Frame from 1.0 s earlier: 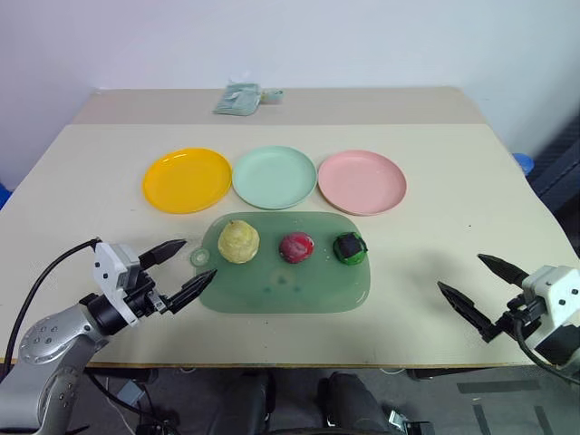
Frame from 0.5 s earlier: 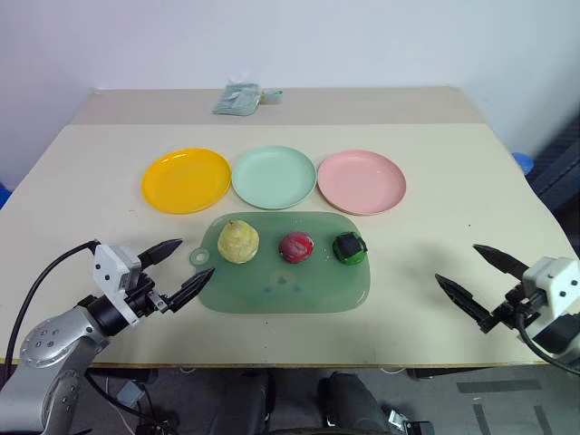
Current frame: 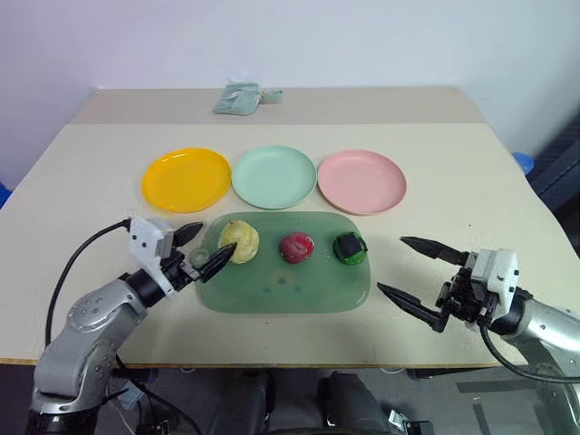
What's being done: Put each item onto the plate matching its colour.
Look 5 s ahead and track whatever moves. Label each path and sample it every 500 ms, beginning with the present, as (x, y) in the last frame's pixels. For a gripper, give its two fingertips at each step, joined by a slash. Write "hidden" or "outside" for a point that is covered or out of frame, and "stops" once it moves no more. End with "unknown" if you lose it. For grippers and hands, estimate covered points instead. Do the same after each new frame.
yellow pear: (238, 241) (238, 241) (220, 215) (213, 198) (205, 180) (197, 168) (197, 168) (197, 168) (194, 168) (192, 169) (189, 170)
red round fruit: (296, 247) (296, 247) (296, 247) (296, 247) (296, 247) (296, 247) (296, 247) (296, 247) (298, 239) (341, 136) (357, 157)
left gripper: (204, 223)/(237, 242) (226, 220)/(258, 239) (209, 203)/(240, 209) (201, 199)/(232, 207) (193, 196)/(225, 205) (188, 217)/(217, 235) (210, 251)/(227, 290) (225, 254)/(236, 302) (226, 248)/(239, 296) (240, 233)/(261, 270) (249, 222)/(274, 257)
right gripper: (376, 283)/(400, 237) (364, 266)/(384, 217) (362, 259)/(384, 211) (357, 252)/(383, 207) (353, 246)/(382, 203) (343, 245)/(370, 207) (311, 247)/(333, 213) (293, 255)/(310, 220) (291, 244)/(306, 220) (332, 136)/(351, 122) (353, 165)/(374, 151)

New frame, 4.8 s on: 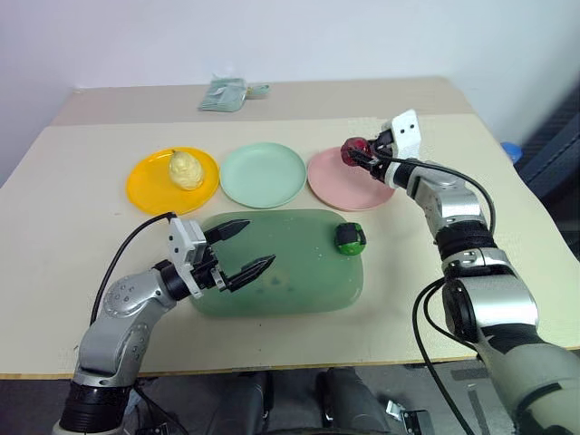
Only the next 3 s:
red round fruit: (356, 151) (359, 167) (351, 165) stops
green and black fruit: (350, 238) (355, 240) (353, 239) (356, 231) (297, 171) (275, 180) (281, 188)
left gripper: (251, 220)/(276, 256) (246, 224)/(271, 258) (247, 220)/(267, 256) (245, 226)/(266, 260) (221, 220)/(250, 248) (186, 213)/(226, 234) (181, 214)/(220, 233)
right gripper: (347, 151)/(364, 140) (362, 186)/(389, 167) (349, 240)/(372, 223) (339, 236)/(357, 220) (282, 177)/(300, 162) (250, 172)/(269, 165) (335, 221)/(364, 203)

